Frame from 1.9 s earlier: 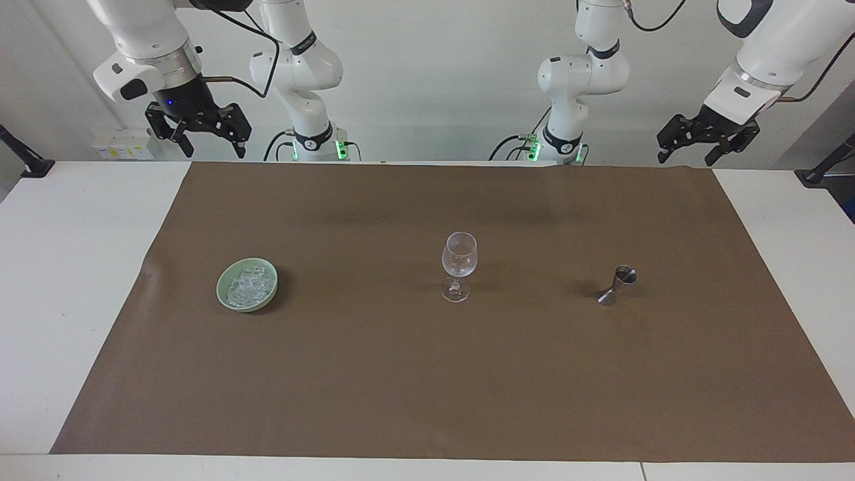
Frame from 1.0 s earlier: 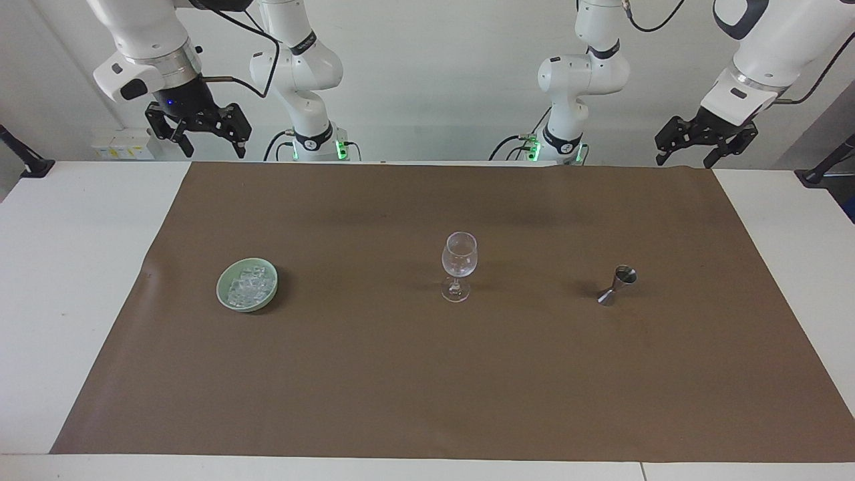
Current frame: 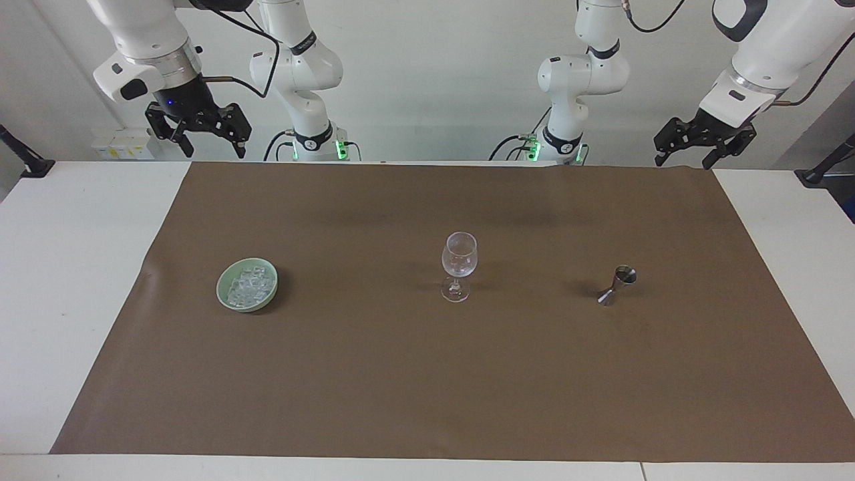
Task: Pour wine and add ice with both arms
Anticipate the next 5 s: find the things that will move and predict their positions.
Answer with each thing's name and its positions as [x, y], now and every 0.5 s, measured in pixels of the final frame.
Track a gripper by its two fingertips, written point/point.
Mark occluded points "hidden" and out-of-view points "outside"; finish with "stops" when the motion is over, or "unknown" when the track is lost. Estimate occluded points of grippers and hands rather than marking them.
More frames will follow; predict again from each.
robot's left gripper: [661, 163]/[705, 165] [663, 163]/[707, 165] [663, 163]/[707, 165] [663, 163]/[707, 165] [675, 177]/[719, 175] [681, 223]/[709, 207] [668, 259]/[676, 233] [659, 263]/[660, 234] [653, 252]/[654, 222] [657, 251]/[653, 220] [662, 270]/[649, 240]

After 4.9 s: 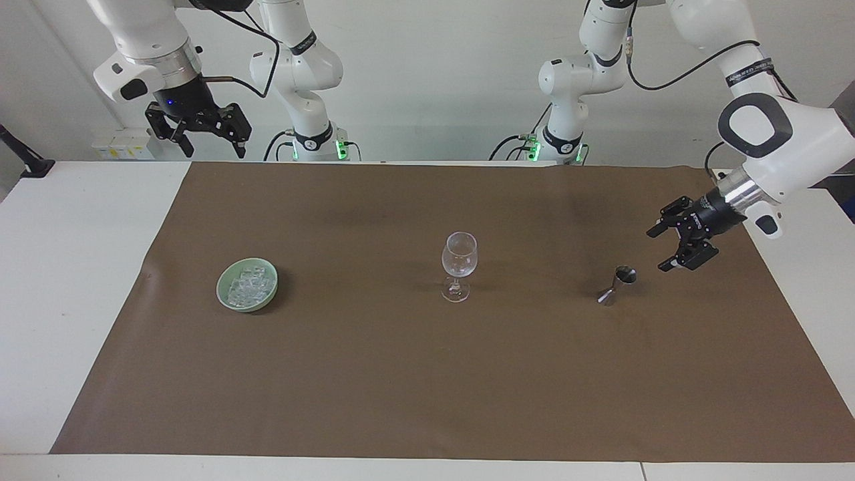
robot's left gripper: [664, 267]/[652, 237] [668, 271]/[652, 242] [669, 273]/[650, 243] [667, 274]/[646, 245] [654, 290]/[635, 260] [632, 299]/[616, 269] [637, 301]/[618, 270] [623, 300]/[606, 270] stops

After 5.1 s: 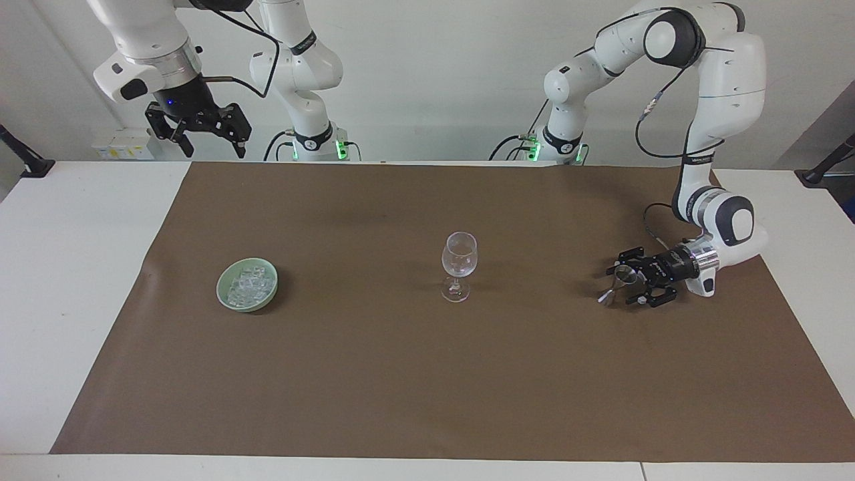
metal jigger: [616, 285] [616, 285] [616, 285] [616, 285] [614, 283] [607, 278] [584, 271] [571, 264] [561, 258] [549, 255] [534, 249]
robot's left gripper: [629, 302]/[610, 275] [624, 303]/[606, 277] [618, 302]/[604, 281] [612, 295]/[607, 288] [612, 294]/[607, 287] [606, 288]/[602, 281] [582, 282]/[579, 274] [568, 274]/[564, 267] [558, 269]/[555, 261] [543, 266]/[541, 258] [532, 261]/[530, 253]

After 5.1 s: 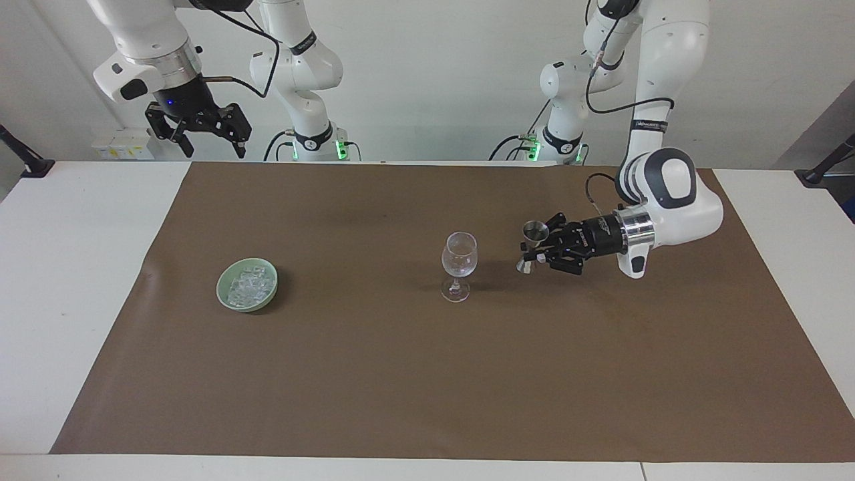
metal jigger: [530, 247] [508, 230] [504, 229] [506, 231] [498, 234] [499, 237] [499, 237] [499, 237] [501, 241] stops
robot's left gripper: [526, 257]/[523, 249] [504, 241]/[502, 233] [500, 239]/[498, 232] [504, 242]/[502, 235] [496, 246]/[494, 239] [500, 249]/[498, 243] [500, 250]/[498, 244] [496, 249]/[494, 243] [503, 254]/[501, 249] stops

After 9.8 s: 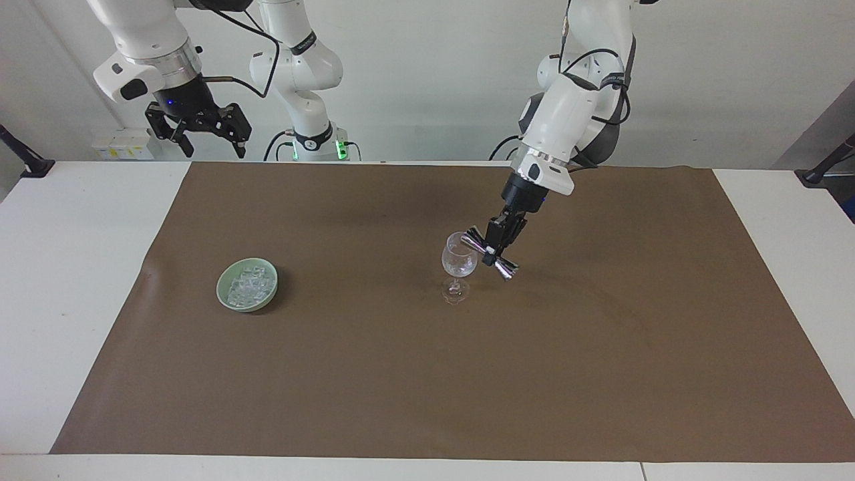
metal jigger: [489, 253] [490, 254] [487, 253] [494, 256] [504, 260] [538, 259] [573, 262] [598, 267] [613, 277] [625, 285] [628, 286]
robot's left gripper: [488, 263]/[492, 262] [487, 263]/[493, 263] [482, 260]/[489, 260] [487, 265]/[493, 264] [502, 270]/[504, 266] [532, 270]/[530, 263] [579, 268]/[576, 262] [598, 276]/[594, 269] [609, 286]/[605, 280] [624, 297]/[620, 291] [626, 295]/[622, 288]
robot's right gripper: [192, 154]/[241, 155] [192, 154]/[241, 155] [192, 154]/[241, 155] [192, 154]/[241, 155] [192, 154]/[241, 155] [193, 171]/[242, 170] [206, 209]/[253, 204] [216, 259]/[258, 242] [221, 283]/[259, 264] [229, 283]/[260, 267] [229, 286]/[255, 273]

